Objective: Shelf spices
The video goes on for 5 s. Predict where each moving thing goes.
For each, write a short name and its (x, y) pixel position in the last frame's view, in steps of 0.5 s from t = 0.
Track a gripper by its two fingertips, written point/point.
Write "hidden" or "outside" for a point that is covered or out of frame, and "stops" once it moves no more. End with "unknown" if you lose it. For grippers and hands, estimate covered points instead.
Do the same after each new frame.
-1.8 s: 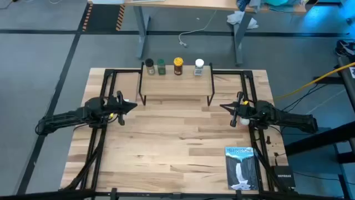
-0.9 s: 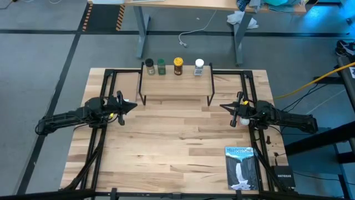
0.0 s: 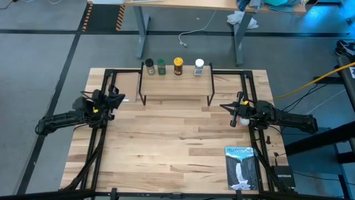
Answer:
robot's left gripper: (126, 96)/(126, 96) (122, 89)/(122, 89) (135, 85)/(135, 85) (151, 69)/(153, 76) (145, 55)/(151, 66) (151, 49)/(158, 61) (144, 45)/(151, 57) (133, 45)/(141, 57) (139, 51)/(144, 63) (143, 50)/(148, 62) (145, 47)/(149, 59)
robot's right gripper: (220, 106)/(220, 105) (220, 106)/(220, 105) (220, 106)/(220, 105) (220, 106)/(220, 105) (220, 106)/(220, 105) (220, 106)/(220, 105) (220, 106)/(220, 105) (220, 105)/(220, 105) (235, 95)/(235, 95) (236, 83)/(236, 82) (231, 65)/(231, 65)

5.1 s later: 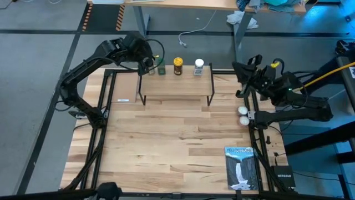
robot's left gripper: (145, 50)/(149, 62) (148, 55)/(149, 67) (146, 56)/(149, 68) (150, 58)/(152, 70) (150, 61)/(151, 70) (149, 63)/(150, 69) (148, 65)/(149, 72) (150, 71)/(150, 78) (154, 85)/(153, 93) (154, 99)/(153, 106) (152, 112)/(151, 120)
robot's right gripper: (233, 62)/(233, 62) (231, 65)/(234, 59) (229, 68)/(234, 57) (226, 71)/(230, 59) (220, 75)/(224, 64) stops

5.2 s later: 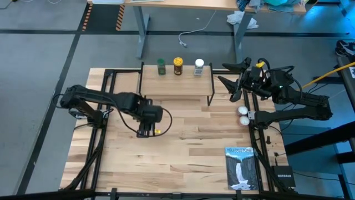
robot's left gripper: (152, 118)/(151, 126) (151, 124)/(151, 131) (152, 122)/(153, 129) (152, 119)/(154, 129) (151, 113)/(153, 124) (149, 87)/(153, 100) (146, 71)/(153, 83) (150, 60)/(157, 73) (152, 63)/(160, 75) (155, 62)/(160, 74) (158, 57)/(163, 69)
robot's right gripper: (218, 76)/(222, 65) (217, 77)/(221, 66) (214, 78)/(218, 67) stops

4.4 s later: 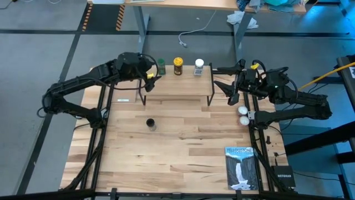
green-capped spice jar: (161, 67) (161, 67) (161, 67) (161, 67) (161, 67) (161, 67) (161, 70) (163, 82) (165, 101) (166, 116) (167, 122)
robot's left gripper: (155, 63)/(161, 75) (157, 58)/(162, 70) (157, 55)/(163, 66) (160, 56)/(166, 67) (161, 58)/(167, 68) (163, 60)/(166, 66) (162, 62)/(165, 68) (166, 76)/(167, 83) (171, 96)/(170, 103) (169, 113)/(167, 120) (172, 118)/(171, 125)

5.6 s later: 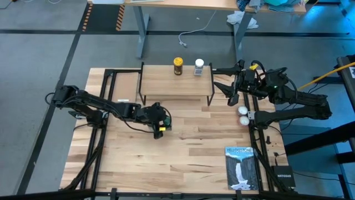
robot's left gripper: (171, 119)/(171, 126) (171, 119)/(172, 125) (172, 120)/(173, 126) (172, 120)/(173, 127) (172, 119)/(174, 128) (172, 116)/(174, 125) (165, 88)/(169, 97) (164, 63)/(171, 74) (171, 62)/(178, 73) (174, 59)/(182, 69) (176, 58)/(183, 66)

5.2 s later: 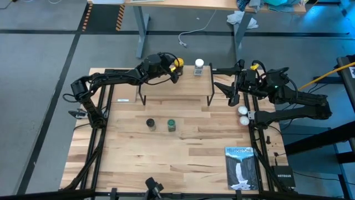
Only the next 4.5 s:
yellow-capped spice jar: (179, 67) (182, 75) (185, 83) (188, 92) (191, 109) (195, 126) stops
robot's left gripper: (178, 59)/(183, 66) (180, 61)/(184, 67) (185, 67)/(187, 74) (189, 88)/(190, 97) (196, 112)/(195, 121) (199, 119)/(198, 128) (199, 119)/(200, 127) stops

